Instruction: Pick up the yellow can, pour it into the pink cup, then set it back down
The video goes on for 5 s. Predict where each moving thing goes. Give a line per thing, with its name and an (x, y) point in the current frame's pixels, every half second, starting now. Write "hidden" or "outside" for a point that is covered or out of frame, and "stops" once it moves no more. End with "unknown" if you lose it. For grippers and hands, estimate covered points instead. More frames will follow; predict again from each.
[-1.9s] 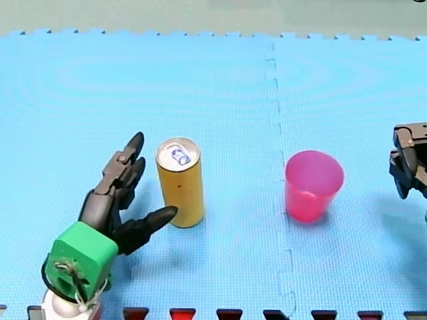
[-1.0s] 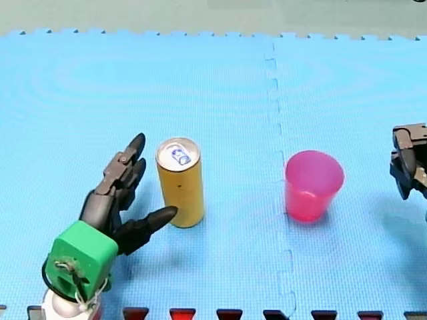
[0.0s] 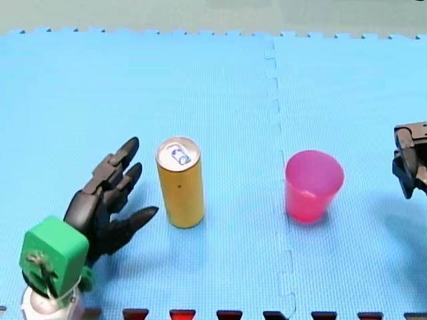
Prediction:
robot's left hand: (147, 183) (154, 180) (163, 174) (176, 175) (185, 175) (189, 176) (190, 177) (186, 174) (184, 171) (191, 175) (199, 177)
robot's right hand: (398, 179) (399, 179) (400, 180) (400, 181) (401, 184) (402, 184) (402, 185) (405, 184) (408, 186) (409, 189) (410, 191)

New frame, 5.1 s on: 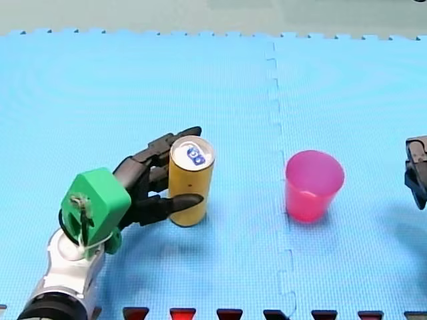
yellow can: (190, 181) (177, 169) (173, 166) (180, 154) (206, 124) (225, 116) (244, 108) (254, 104) (255, 106) (255, 105) (260, 101)
robot's left hand: (200, 174) (191, 158) (187, 159) (192, 145) (220, 119) (235, 122) (253, 113) (267, 108) (268, 109) (262, 109) (263, 114)
robot's right hand: (410, 191) (410, 193) (411, 192) (405, 192) (398, 191) (392, 191) (388, 192) (387, 194) stops

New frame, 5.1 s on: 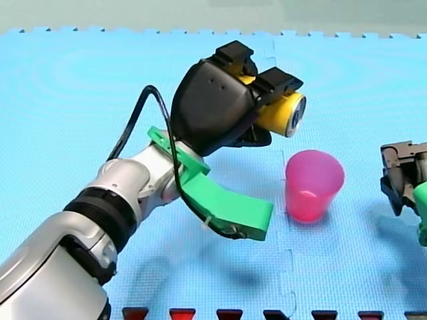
yellow can: (261, 100) (269, 102) (271, 103) (263, 100) (259, 99) (259, 99) (258, 97) (255, 94) (250, 91) (236, 86) (220, 91)
robot's left hand: (264, 113) (276, 114) (279, 116) (276, 116) (270, 115) (271, 114) (270, 113) (269, 111) (266, 107) (246, 96) (233, 93)
robot's right hand: (386, 197) (383, 197) (371, 188) (377, 192) (380, 196) (377, 195) (391, 196) (394, 191) (393, 189) (393, 185) (393, 185)

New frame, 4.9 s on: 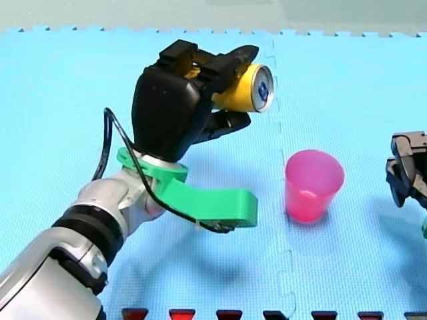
yellow can: (224, 87) (207, 103) (190, 123) (183, 137) (181, 148) (182, 158) (185, 167) (188, 175) (189, 179) (184, 182) (178, 185)
robot's left hand: (236, 94) (220, 102) (204, 123) (194, 134) (190, 139) (193, 149) (195, 156) (201, 170) (203, 176) (198, 180) (194, 182)
robot's right hand: (393, 185) (394, 186) (394, 186) (395, 186) (397, 186) (401, 186) (403, 185) (408, 188) (412, 189) stops

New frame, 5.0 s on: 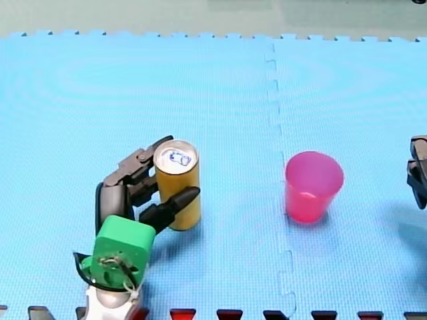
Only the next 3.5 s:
robot's left hand: (194, 182) (188, 180) (172, 175) (165, 168) (152, 168) (151, 178) (160, 187) (158, 186)

